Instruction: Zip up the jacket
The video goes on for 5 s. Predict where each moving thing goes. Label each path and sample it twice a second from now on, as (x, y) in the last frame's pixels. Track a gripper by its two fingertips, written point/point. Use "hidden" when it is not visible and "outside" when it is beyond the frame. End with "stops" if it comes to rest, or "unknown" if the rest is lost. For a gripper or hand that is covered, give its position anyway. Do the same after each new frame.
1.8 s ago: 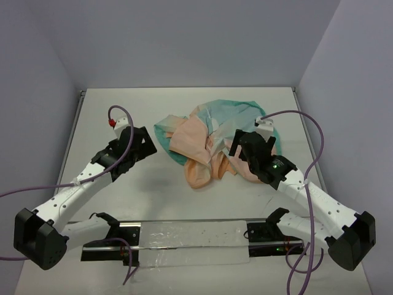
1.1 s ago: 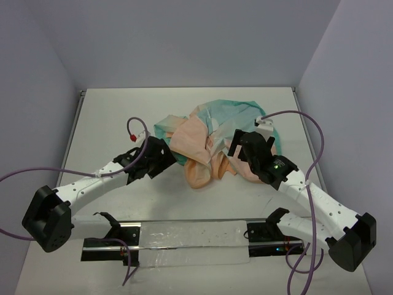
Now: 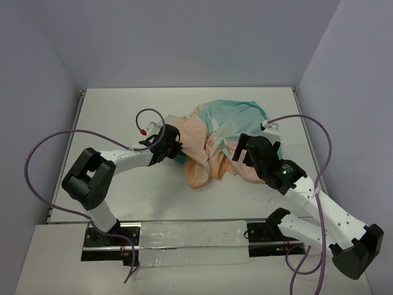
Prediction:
teal and peach jacket: (219, 140) (216, 138) (217, 138) (193, 127) (181, 117) (182, 160) (183, 167) stops
robot's left gripper: (181, 147)/(181, 147) (167, 103)/(167, 103) (167, 109)/(167, 109) (146, 93)/(146, 93) (80, 32)/(80, 32) (152, 83)/(152, 83) (173, 135)/(173, 135) (186, 162)/(204, 174) (129, 151)/(144, 141) (128, 155)/(143, 144) (128, 156)/(144, 145)
robot's right gripper: (237, 150)/(258, 155) (255, 165)/(270, 178) (253, 175)/(260, 185) (263, 149)/(263, 149) (336, 86)/(336, 86) (242, 112)/(242, 112) (221, 135)/(237, 138) (227, 134)/(243, 136) (183, 164)/(196, 154) (189, 164)/(195, 156) (189, 166)/(195, 158)

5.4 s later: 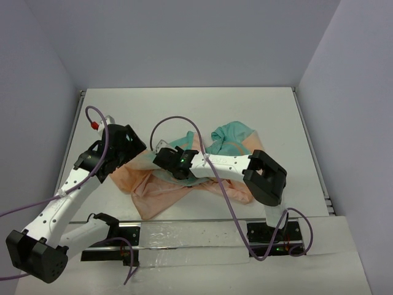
robot's left gripper: (128, 156)/(144, 145) (128, 156)/(143, 144) (129, 156)/(144, 145) (129, 156)/(145, 145) (132, 157)/(148, 146) (156, 141)/(168, 132) (186, 150)/(193, 144) (199, 145)/(202, 141) (207, 137)/(208, 133) (208, 137)/(210, 133) (204, 144)/(205, 139)
robot's right gripper: (187, 168)/(192, 160) (188, 167)/(193, 159) (188, 165)/(193, 158) (187, 163)/(192, 157) (188, 159)/(188, 159) (204, 150)/(204, 150) (207, 148)/(207, 148) (212, 143)/(212, 143) (211, 141)/(211, 141) (210, 142)/(210, 142) (209, 136)/(209, 136)

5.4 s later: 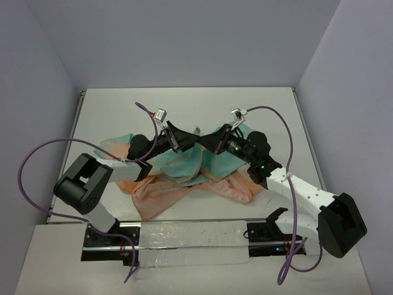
robot's left gripper: (200, 140)/(200, 137) (201, 140)/(200, 137) (199, 139)/(198, 135) (198, 137)/(197, 136) (190, 138)/(190, 138) (188, 134)/(188, 134) (173, 125)/(173, 125) (155, 122)/(155, 122) (155, 121)/(155, 121) (157, 116)/(157, 116) (157, 118)/(157, 118)
robot's right gripper: (196, 138)/(196, 138) (195, 139)/(195, 139) (195, 141)/(195, 141) (195, 142)/(195, 142) (198, 146)/(210, 145) (244, 160)/(253, 164) (210, 166)/(223, 164) (198, 170)/(208, 166) (217, 150)/(217, 150) (246, 143)/(246, 143) (201, 184)/(213, 177)

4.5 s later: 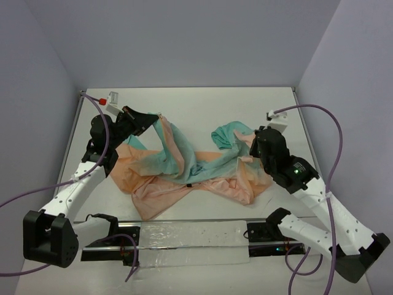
robot's left gripper: (157, 116)/(157, 116) (157, 118)/(157, 118) (155, 119)/(155, 119) (155, 119)/(155, 119) (155, 119)/(155, 119) (155, 121)/(155, 121) (166, 126)/(166, 126) (183, 134)/(183, 134) (180, 141)/(180, 141) (176, 144)/(176, 144) (177, 151)/(177, 151)
robot's right gripper: (254, 140)/(254, 140) (201, 189)/(213, 181) (203, 167)/(211, 165) (198, 162)/(207, 160) (197, 163)/(203, 162) (203, 157)/(203, 157) (221, 153)/(221, 153) (225, 150)/(225, 150) (216, 152)/(216, 152) (207, 148)/(207, 148) (202, 150)/(202, 150)

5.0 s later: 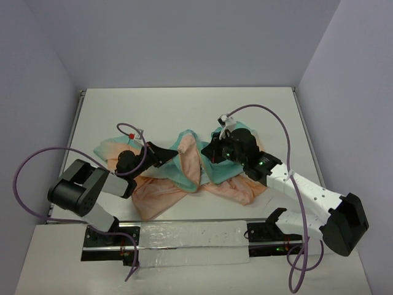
robot's left gripper: (177, 151)/(177, 151) (174, 150)/(174, 150) (171, 152)/(171, 152) (169, 152)/(169, 152) stops
robot's right gripper: (202, 151)/(202, 151) (199, 153)/(199, 153) (192, 157)/(192, 157) (189, 158)/(189, 158) (186, 159)/(186, 159) (184, 160)/(184, 160) (182, 159)/(182, 159) (181, 159)/(181, 159) stops

